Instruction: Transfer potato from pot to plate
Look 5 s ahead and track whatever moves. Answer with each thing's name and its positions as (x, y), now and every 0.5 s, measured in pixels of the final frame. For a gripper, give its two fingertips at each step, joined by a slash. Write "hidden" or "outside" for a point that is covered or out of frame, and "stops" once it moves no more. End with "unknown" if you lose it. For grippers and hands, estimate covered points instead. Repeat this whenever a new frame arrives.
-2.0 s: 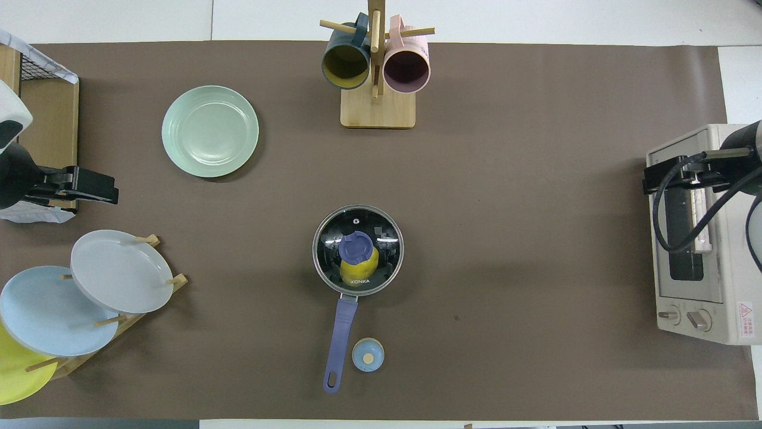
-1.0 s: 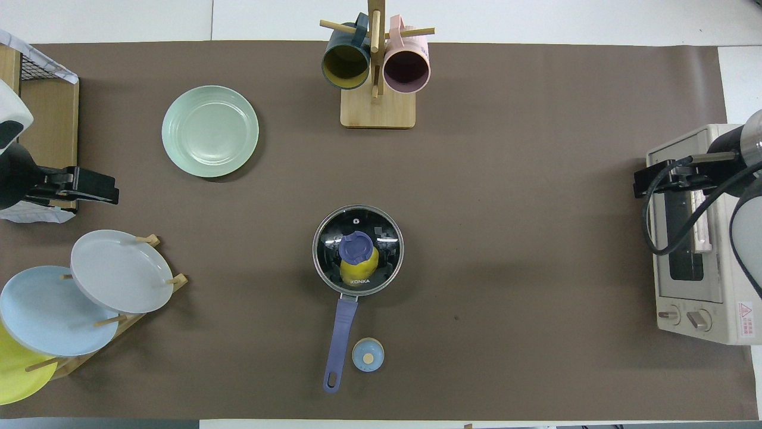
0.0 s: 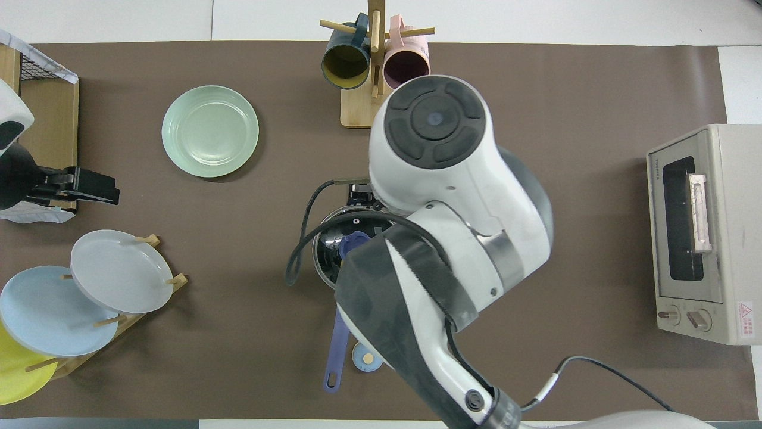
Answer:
glass lid with blue knob: (358, 250) hidden (358, 250) hidden hidden hidden (432, 190) (551, 169) (566, 197) (565, 206) (564, 209)
robot's left gripper: (111, 195)/(46, 196) (111, 195)/(47, 196) (111, 195)/(47, 196) (112, 196)/(48, 197) (112, 192)/(48, 194) (123, 192)/(59, 192) (178, 194)/(114, 198) (294, 221)/(236, 233) (371, 231)/(326, 247) (380, 244)/(338, 257) (378, 255)/(336, 264)
robot's right gripper: (429, 201)/(373, 201) (382, 221)/(332, 225) (386, 240)/(338, 244) (381, 248)/(334, 252) (376, 250)/(342, 252) (377, 246)/(344, 248) (464, 185)/(428, 191) (584, 160)/(551, 169) (590, 191)/(561, 200) (588, 201)/(560, 209) (594, 198)/(556, 209)

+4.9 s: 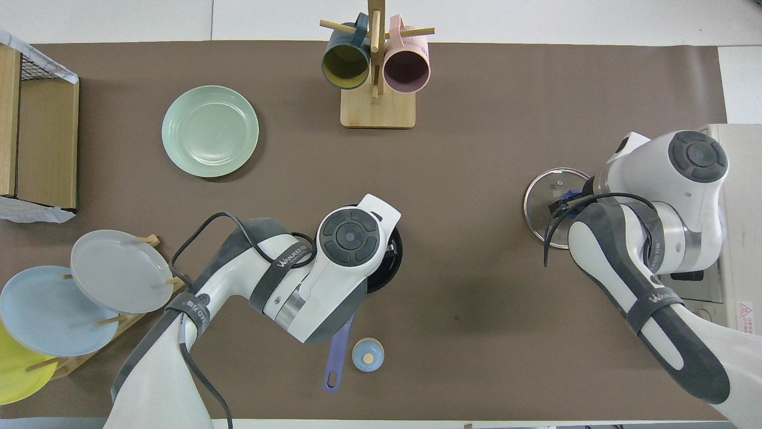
yellow potato: hidden hidden hidden hidden (344, 251) (276, 200) (192, 141) (201, 133) (208, 134) stops
robot's left gripper: (380, 252)/(337, 262) (379, 258)/(336, 267) (376, 259)/(344, 266) (374, 258)/(345, 265) (361, 242)/(331, 252) (293, 188)/(258, 200) (201, 133)/(169, 140) (208, 123)/(179, 126) (217, 131)/(190, 134) (213, 128)/(170, 131) (137, 123)/(81, 129)
robot's right gripper: (590, 202)/(559, 210) (624, 178)/(576, 192) (703, 167)/(638, 179) (726, 186)/(660, 194) (732, 198)/(665, 206) (726, 197)/(658, 206) (731, 196)/(663, 204) (734, 195)/(665, 204) (736, 184)/(668, 191) stops

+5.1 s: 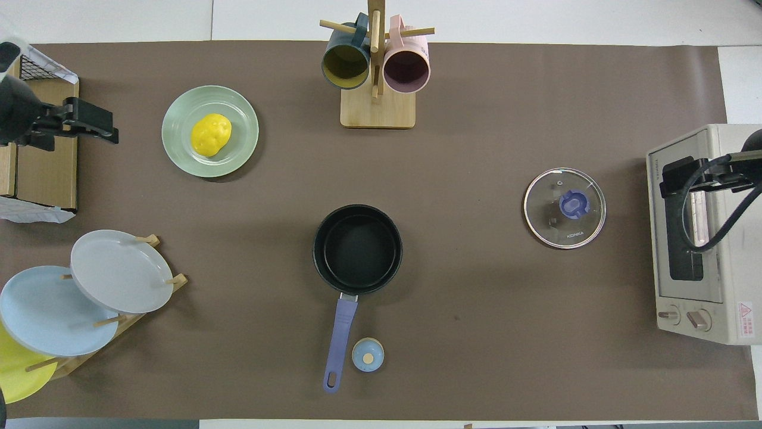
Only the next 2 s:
robot's left gripper: (109, 137)/(48, 144) (81, 217)/(16, 223) (92, 192)/(29, 197) (87, 184)/(21, 190) unknown

